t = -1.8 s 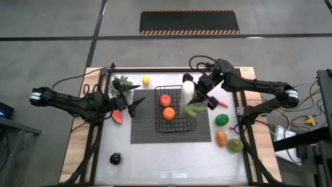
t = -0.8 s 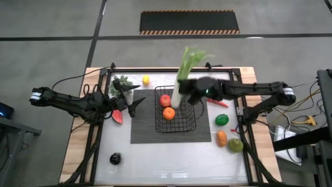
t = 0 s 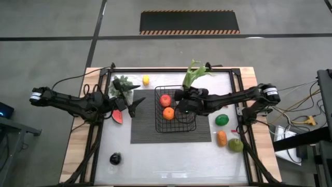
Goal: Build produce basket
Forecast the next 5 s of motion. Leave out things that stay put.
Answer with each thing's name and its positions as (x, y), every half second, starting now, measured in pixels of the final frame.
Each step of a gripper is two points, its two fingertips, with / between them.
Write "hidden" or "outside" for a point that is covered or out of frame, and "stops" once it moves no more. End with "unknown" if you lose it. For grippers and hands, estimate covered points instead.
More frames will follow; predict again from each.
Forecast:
celery bunch: (188, 83) (187, 83) (190, 85) (190, 85) (188, 84) (187, 84) (189, 86) (193, 88) stops
robot's left gripper: (140, 86)/(145, 97) (140, 86)/(145, 97) (141, 86)/(145, 97) (141, 86)/(145, 97) (140, 86)/(145, 97) (140, 86)/(145, 97) (142, 88)/(146, 99) (138, 103)/(143, 109) (113, 111)/(121, 114) stops
robot's right gripper: (186, 85)/(185, 85) (185, 85)/(181, 85) (186, 83)/(182, 83) (186, 84)/(183, 83) (187, 84)/(181, 83) (191, 77)/(185, 75) (200, 73)/(195, 69) (202, 70)/(200, 65) (198, 72)/(198, 67) (195, 78)/(196, 72) (195, 80)/(195, 75)

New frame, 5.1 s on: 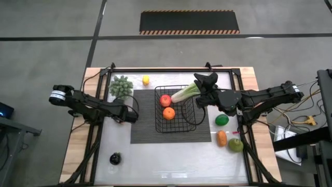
watermelon slice: (117, 114) (121, 117) (125, 114) (130, 111) (134, 108) (144, 120) (155, 132) (153, 133) (151, 135) (150, 136) (150, 139)
robot's left gripper: (113, 112)/(121, 114) (117, 113)/(123, 116) (118, 113)/(120, 114) (120, 113)/(120, 113) (128, 106)/(128, 106) (149, 106)/(149, 106) (145, 130)/(145, 130) (146, 136)/(146, 136) (148, 131)/(149, 138) (148, 132)/(148, 139) (149, 135)/(149, 137)
robot's right gripper: (195, 80)/(195, 75) (195, 80)/(195, 75) (195, 81)/(195, 75) (195, 81)/(195, 75) (190, 87)/(192, 79) (179, 113)/(178, 104) (182, 115)/(180, 106) (182, 123)/(180, 114) (185, 129)/(183, 121) stops

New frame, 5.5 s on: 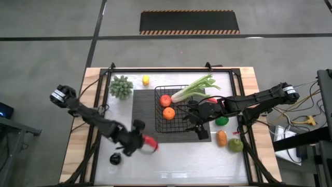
watermelon slice: (149, 142) (153, 159) (163, 134) (171, 101) (175, 110) (177, 117) (177, 120) (178, 118) stops
robot's left gripper: (144, 140)/(143, 140) (149, 153)/(149, 153) (160, 131)/(160, 132) (167, 101)/(167, 102) (168, 110)/(168, 111) (170, 117)/(170, 118) (170, 117)/(170, 120) (170, 116)/(169, 119) (170, 116)/(169, 119) (165, 114)/(165, 117) (157, 109)/(157, 113)
robot's right gripper: (185, 129)/(183, 121) (185, 129)/(183, 121) (190, 128)/(186, 119) (195, 127)/(192, 118) (196, 126)/(193, 118) (196, 126)/(193, 118) (196, 126)/(193, 118) (196, 126)/(193, 118) (193, 127)/(191, 119) (200, 109)/(204, 104) (211, 108)/(215, 103)

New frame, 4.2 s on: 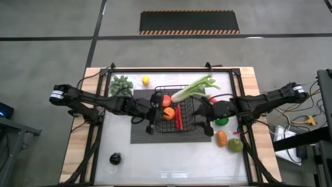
robot's left gripper: (169, 116)/(168, 120) (163, 112)/(162, 116) (154, 106)/(154, 109) (148, 102)/(149, 105) stops
robot's right gripper: (191, 124)/(191, 116) (207, 106)/(212, 101) (213, 108)/(218, 103) (213, 104)/(218, 99) (213, 104)/(218, 99) (213, 101)/(217, 96) (213, 103)/(218, 100) (214, 105)/(219, 101) (215, 106)/(219, 103) (216, 104)/(216, 104) (213, 102)/(214, 102)

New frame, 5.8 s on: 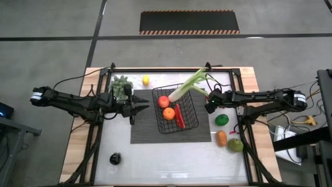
red-orange carrot: (215, 100) (215, 98) (214, 96) (216, 87) (220, 71) (204, 65) (193, 86) (185, 105) (184, 104) (180, 107) (178, 108)
robot's left gripper: (149, 102)/(149, 105) (149, 102)/(149, 105) (149, 102)/(149, 105) (149, 102)/(149, 105) (149, 102)/(149, 105) (152, 105)/(152, 109) (162, 107)/(163, 110) (167, 106)/(168, 113) (180, 103)/(181, 113) (180, 96)/(182, 107) (181, 101)/(182, 108)
robot's right gripper: (211, 102)/(216, 98) (213, 103)/(215, 101) (211, 99)/(212, 99) (214, 91)/(215, 91) (220, 75)/(220, 75) (206, 66)/(207, 66) (188, 98)/(188, 98) (185, 106)/(185, 106) stops

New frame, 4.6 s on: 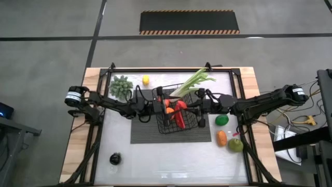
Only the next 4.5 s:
red-orange carrot: (179, 107) (177, 109) (172, 108) (168, 108) (167, 113) (169, 118) (173, 119) stops
robot's left gripper: (180, 97)/(182, 107) (181, 102)/(182, 107) (179, 103)/(180, 107) (171, 106)/(172, 109) (170, 110)/(170, 113) (168, 111)/(169, 116) (166, 102)/(167, 109) (146, 66)/(150, 70) (143, 72)/(147, 75) (141, 74)/(147, 78)
robot's right gripper: (183, 108)/(183, 107) (183, 109)/(183, 105) (186, 111)/(186, 103) stops

